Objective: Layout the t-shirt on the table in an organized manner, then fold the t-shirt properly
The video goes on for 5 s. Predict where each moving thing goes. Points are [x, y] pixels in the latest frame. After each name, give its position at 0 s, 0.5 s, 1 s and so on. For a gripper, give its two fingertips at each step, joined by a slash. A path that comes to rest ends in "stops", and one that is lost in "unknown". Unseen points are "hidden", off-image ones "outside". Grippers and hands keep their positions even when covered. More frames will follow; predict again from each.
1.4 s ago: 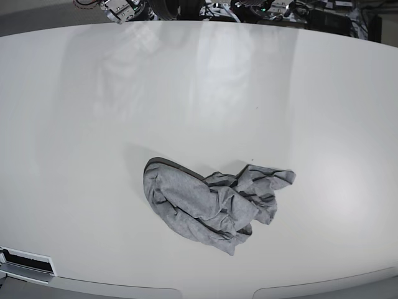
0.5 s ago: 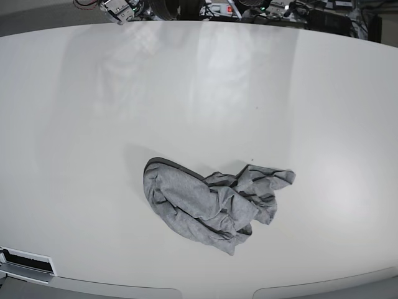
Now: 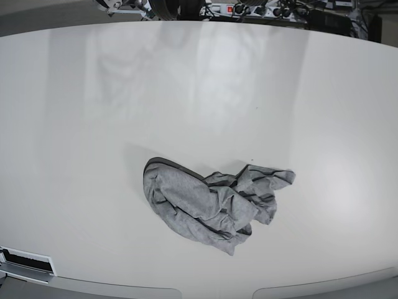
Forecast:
grey t-shirt: [211, 201] [211, 201] [211, 201] [211, 201] [212, 201] [212, 201] [228, 182] [239, 169] [239, 168] [239, 173] [230, 178]
robot's left gripper: outside outside [315, 11]/[315, 10] [337, 106]/[337, 106] [335, 157]/[335, 157] [308, 177]/[308, 177] [310, 177]/[310, 177] [317, 176]/[317, 175] [322, 160]/[304, 149] [321, 154]/[303, 142] [325, 154]/[307, 142]
robot's right gripper: outside outside outside [109, 74]/[108, 75] [145, 166]/[144, 167] [151, 195]/[151, 195] [244, 140]/[243, 141] [282, 181]/[281, 182] [256, 215]/[238, 232] [232, 208]/[230, 210] [178, 267]/[176, 269]

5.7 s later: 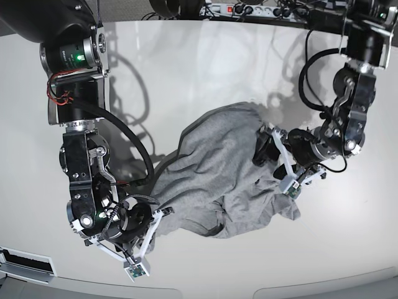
grey t-shirt: [221, 178] [220, 183] [213, 194] [225, 215] [63, 199] [65, 198] [65, 193] [66, 192] [103, 189] [157, 170] [207, 143]
robot's left gripper: [285, 175]/[267, 163] [276, 180]/[274, 179] [290, 223]/[288, 222] [320, 253]/[319, 251] outside [339, 218]/[339, 217] [316, 209]/[316, 209] [319, 205]/[319, 204] [319, 205]/[319, 205] [319, 204]/[319, 204] [323, 181]/[319, 180]
robot's right gripper: [149, 240]/[147, 241] [150, 233]/[147, 234] [113, 248]/[111, 249] [73, 272]/[70, 274] [1, 276]/outside [4, 265]/[2, 266] outside [56, 229]/[56, 229] [114, 177]/[113, 177] [241, 117]/[240, 118] [270, 142]/[257, 160]

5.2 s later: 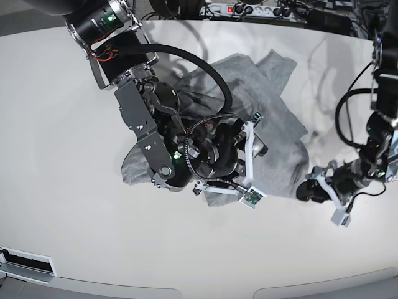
grey t-shirt: [227, 132] [227, 132] [227, 132] [242, 132] [248, 136] [248, 136] [241, 160] [239, 178] [241, 177] [241, 174] [240, 183]
robot's left gripper: [318, 195]/[305, 192] [307, 188]/[293, 186] [307, 181]/[306, 181] [329, 181]/[329, 181] [330, 197]/[330, 197] [325, 190]/[324, 190] [333, 222]/[333, 222] [360, 257]/[360, 257] [356, 249]/[355, 249] [347, 223]/[347, 223] [345, 223]/[344, 224]
robot's right gripper: [266, 145]/[252, 163] [261, 140]/[248, 159] [253, 145]/[240, 164] [181, 171]/[167, 184] [192, 154]/[173, 176] [193, 155]/[192, 157] [156, 227]/[155, 227] [85, 231]/[84, 232] [138, 217]/[121, 225] [142, 208]/[124, 214] [134, 201]/[132, 202]

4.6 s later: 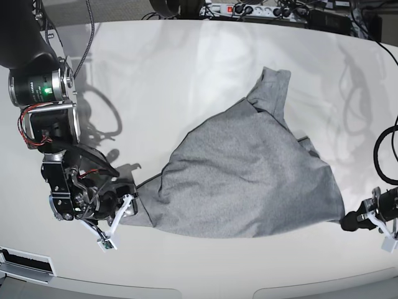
grey t-shirt: [241, 174] [240, 185] [230, 203] [208, 231] [196, 220] [192, 192] [205, 168] [212, 132] [218, 161] [222, 202] [220, 198]
robot's left gripper: [348, 223]/[347, 223] [344, 224]/[344, 224] outside outside [352, 262]/[352, 262] [351, 231]/[351, 231] [357, 158]/[356, 158] [397, 90]/[397, 89] [386, 85]/[386, 84] outside [390, 225]/[383, 229]
robot's right gripper: [140, 209]/[121, 215] [134, 209]/[132, 210] [102, 288]/[99, 289] outside [79, 247]/[78, 249] [89, 175]/[88, 177] [100, 131]/[99, 133] [104, 81]/[103, 84] [108, 84]/[107, 87] [93, 234]/[73, 247] [122, 191]/[106, 204]

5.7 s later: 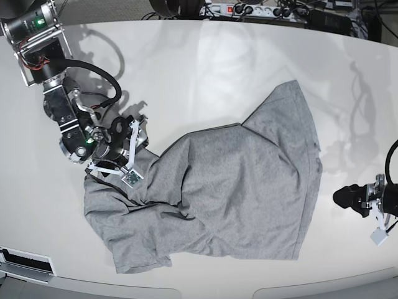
robot's left gripper: [347, 194]/[339, 196] [345, 185]/[337, 186] [308, 158]/[303, 149] [305, 89]/[298, 70] [275, 86]/[268, 71] [287, 100]/[287, 99] [329, 133]/[329, 133] [315, 105]/[307, 86] [301, 108]/[301, 108] [323, 133]/[323, 133] [377, 150]/[377, 150]
robot's right gripper: [147, 145]/[129, 160] [105, 159]/[104, 161] [105, 170]/[103, 172] [111, 169]/[109, 171] [110, 170]/[108, 172] [110, 170]/[108, 172] [111, 170]/[110, 173] [112, 172]/[110, 174] [111, 173]/[109, 175] [111, 171]/[110, 173] [96, 160]/[95, 163]

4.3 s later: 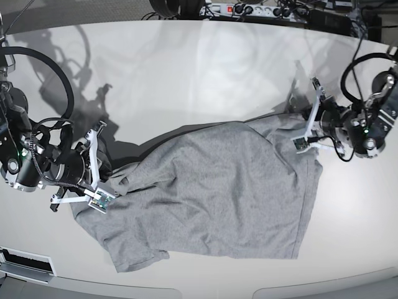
grey t-shirt: [211, 191] [211, 193] [210, 187] [211, 174] [211, 169] [210, 178] [210, 178] [210, 178] [210, 178] [209, 177] [209, 164]
robot's left gripper: [312, 120]/[312, 120] [362, 145]/[361, 145] outside [396, 131]/[396, 131] [394, 146]/[394, 145] [385, 143]/[385, 142] [384, 143]/[384, 142] [385, 142]/[385, 142] [386, 142]/[386, 141] [387, 142]/[387, 141] [377, 133]/[377, 132]
robot's right gripper: [111, 173]/[109, 175] [101, 168]/[100, 170] [83, 143]/[83, 145] [81, 114]/[80, 117] [84, 163]/[83, 166] [99, 197]/[82, 225] [180, 124]/[162, 147] [188, 116]/[170, 134] [177, 112]/[171, 119] [178, 139]/[176, 142] [114, 103]/[112, 106]

